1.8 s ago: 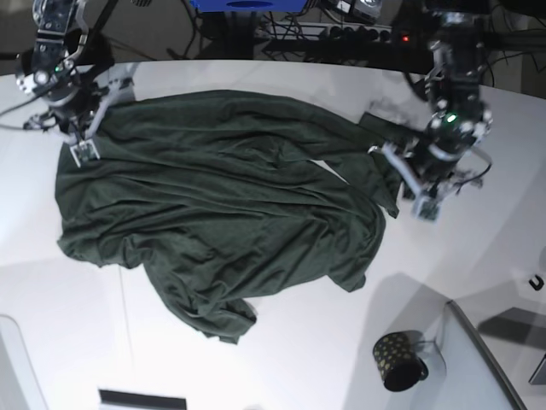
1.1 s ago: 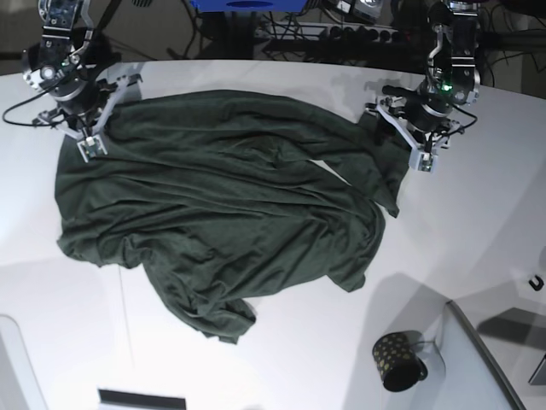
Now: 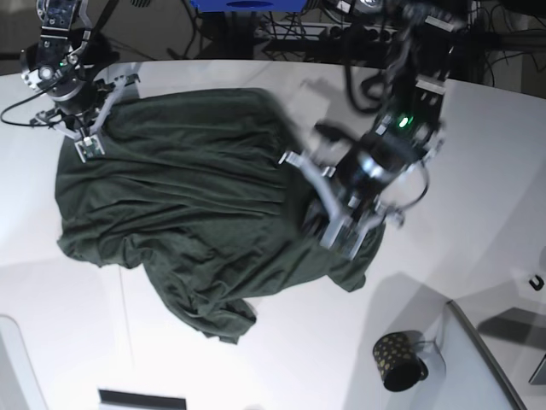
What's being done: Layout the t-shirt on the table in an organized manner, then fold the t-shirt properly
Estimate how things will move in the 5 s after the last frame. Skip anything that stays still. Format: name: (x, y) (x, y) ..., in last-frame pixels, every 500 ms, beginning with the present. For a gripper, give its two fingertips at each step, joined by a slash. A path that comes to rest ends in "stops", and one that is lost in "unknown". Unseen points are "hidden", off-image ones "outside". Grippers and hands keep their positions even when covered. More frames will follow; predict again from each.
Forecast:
dark green t-shirt: (210, 203) (208, 212) (208, 212) (208, 212) (208, 212) (216, 209) (222, 205) (225, 201) (225, 199) stops
robot's left gripper: (308, 226)/(305, 225) (229, 265)/(227, 264) (318, 245)/(289, 235) (358, 181)/(330, 180) (362, 187)/(325, 194) (347, 186)/(345, 187) (381, 171)/(379, 171) (389, 156)/(388, 156) (343, 190)/(342, 189) (319, 175)/(314, 166) (367, 183)/(343, 163)
robot's right gripper: (113, 133)/(111, 134) (114, 131)/(112, 132) (115, 133)/(114, 134) (115, 139)/(114, 140) (115, 138)/(114, 138) (117, 133)/(116, 133) (121, 149)/(119, 150) (128, 153)/(127, 153) (124, 151)/(122, 151) (124, 150)/(122, 150) (119, 149)/(118, 149)

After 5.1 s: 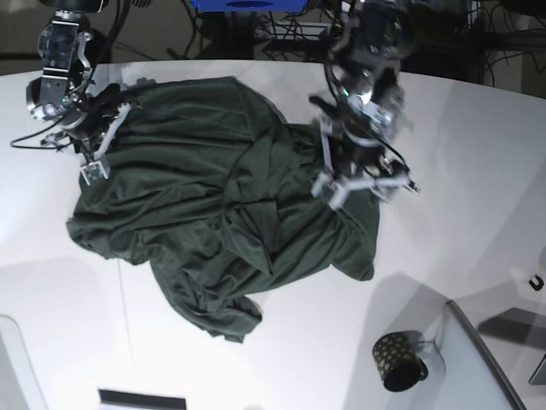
dark green t-shirt: (221, 198) (221, 197) (221, 197) (220, 197) (224, 193) (227, 190) (228, 190) (229, 190) (233, 193) (240, 199) (238, 200)
robot's left gripper: (371, 202)/(343, 185) (341, 219)/(311, 208) (334, 208)/(326, 207) (330, 194)/(329, 194) (387, 142)/(386, 142) (390, 129)/(385, 129) (426, 193)/(394, 195) (390, 211)/(363, 216) (408, 234)/(406, 234) (474, 238)/(473, 239) (462, 187)/(461, 188)
robot's right gripper: (119, 149)/(118, 149) (116, 145)/(115, 145) (116, 143)/(115, 143) (117, 142)/(115, 142) (117, 141)/(116, 142) (111, 150)/(109, 150) (110, 151)/(109, 151) (110, 150)/(108, 150) (142, 147)/(141, 148) (124, 166)/(123, 167) (113, 161)/(112, 162)

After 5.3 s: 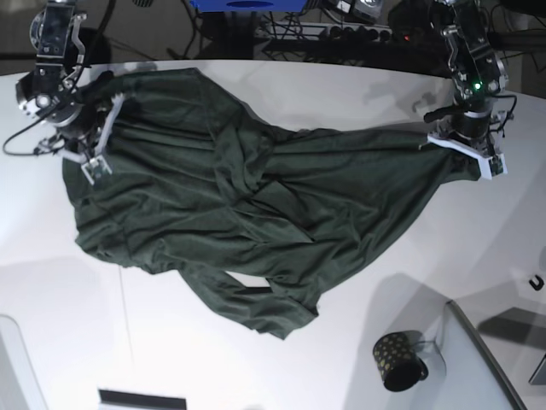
dark green t-shirt: (237, 194) (238, 188) (239, 188) (241, 190) (245, 193) (249, 195) (250, 190) (248, 184) (241, 173) stops
robot's left gripper: (462, 164)/(460, 164) (465, 138)/(464, 138) (464, 135)/(463, 135) (464, 135)/(463, 135) (464, 132)/(463, 132) (464, 129)/(463, 129) (465, 125)/(464, 125) (465, 125)/(464, 125) (462, 116)/(461, 116) (456, 110)/(455, 111) (451, 101)/(445, 103)
robot's right gripper: (118, 152)/(116, 153) (203, 103)/(185, 120) (220, 79)/(194, 103) (203, 101)/(202, 102) (165, 154)/(164, 155) (136, 164)/(122, 175) (87, 150)/(49, 149) (92, 152)/(79, 150) (55, 132)/(53, 132) (58, 140)/(56, 140) (46, 152)/(45, 152)

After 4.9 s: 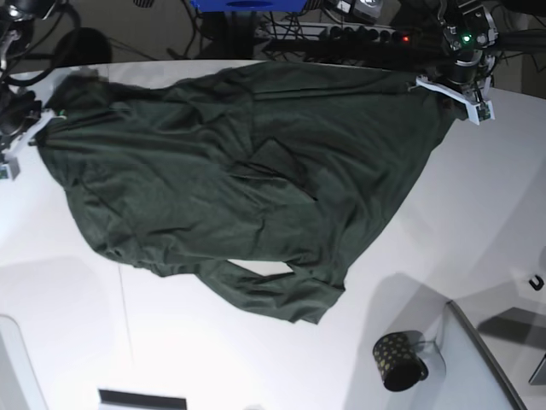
dark green t-shirt: (240, 170) (233, 171) (224, 171) (222, 171) (222, 171) (215, 179) (213, 179) (216, 182) (240, 194) (252, 202) (253, 202)
robot's left gripper: (452, 101)/(445, 103) (473, 105)/(466, 107) (465, 145)/(458, 147) (412, 155)/(405, 156) (351, 211)/(343, 210) (359, 198)/(352, 196) (305, 229)/(304, 229) (296, 234)/(296, 234) (365, 235)/(365, 235) (389, 244)/(389, 244) (393, 284)/(381, 285)
robot's right gripper: (48, 148)/(46, 148) (36, 159)/(34, 159) (13, 162)/(9, 160) (54, 208)/(38, 209) (98, 218)/(97, 218) (77, 248)/(77, 248) (56, 267)/(56, 267) (53, 174)/(53, 174) (78, 215)/(78, 215) (100, 243)/(100, 243) (102, 241)/(74, 254)

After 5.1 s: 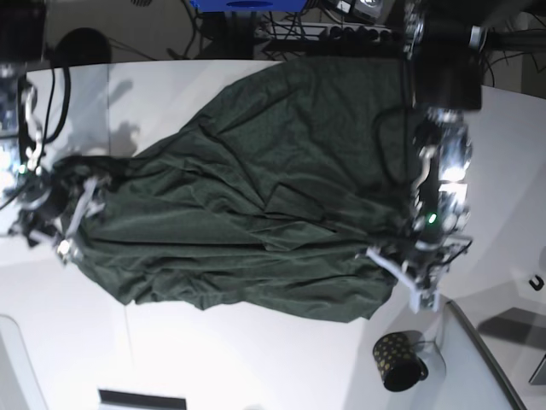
dark green t-shirt: (253, 202) (255, 201) (255, 201) (250, 196) (241, 187) (240, 185) (238, 183) (237, 184) (237, 192) stops
robot's left gripper: (405, 276)/(388, 277) (405, 167)/(389, 166) (406, 154)/(391, 153) (415, 162)/(399, 159) (415, 179)/(400, 177) (417, 180)/(401, 178) (408, 170)/(397, 169) (409, 158)/(409, 158) (410, 193)/(410, 193) (401, 193)/(401, 193) (405, 202)/(405, 202)
robot's right gripper: (109, 225)/(77, 242) (138, 185)/(106, 202) (127, 190)/(126, 190) (97, 158)/(96, 158) (74, 120)/(74, 120) (65, 113)/(59, 116) (50, 166)/(35, 170) (59, 176)/(58, 176) (59, 190)/(59, 190) (62, 169)/(61, 169) (58, 182)/(53, 183)

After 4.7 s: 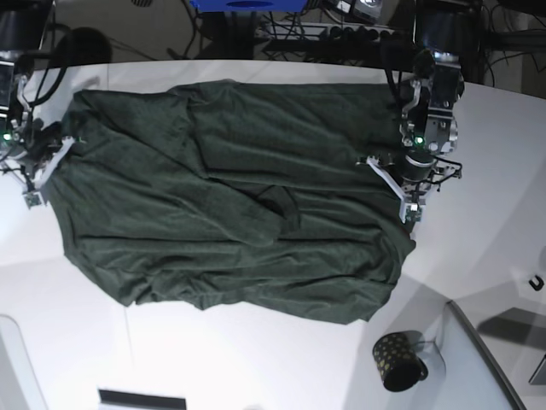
robot's left gripper: (398, 192)/(398, 192) (450, 172)/(432, 178) (447, 103)/(416, 118) (456, 86)/(428, 104) (432, 101)/(423, 106) (434, 107)/(433, 107) (437, 94)/(435, 95) (435, 78)/(434, 79) (435, 76)/(433, 77) (436, 70)/(435, 70) (436, 67)/(435, 67)
robot's right gripper: (63, 171)/(63, 171) (53, 173)/(46, 173) (73, 157)/(39, 158) (73, 151)/(39, 152) (73, 151)/(39, 152) (73, 152)/(39, 152) (89, 150)/(55, 153) (202, 152)/(201, 153) (237, 132)/(236, 133) (310, 162)/(309, 163) (298, 186)/(297, 187)

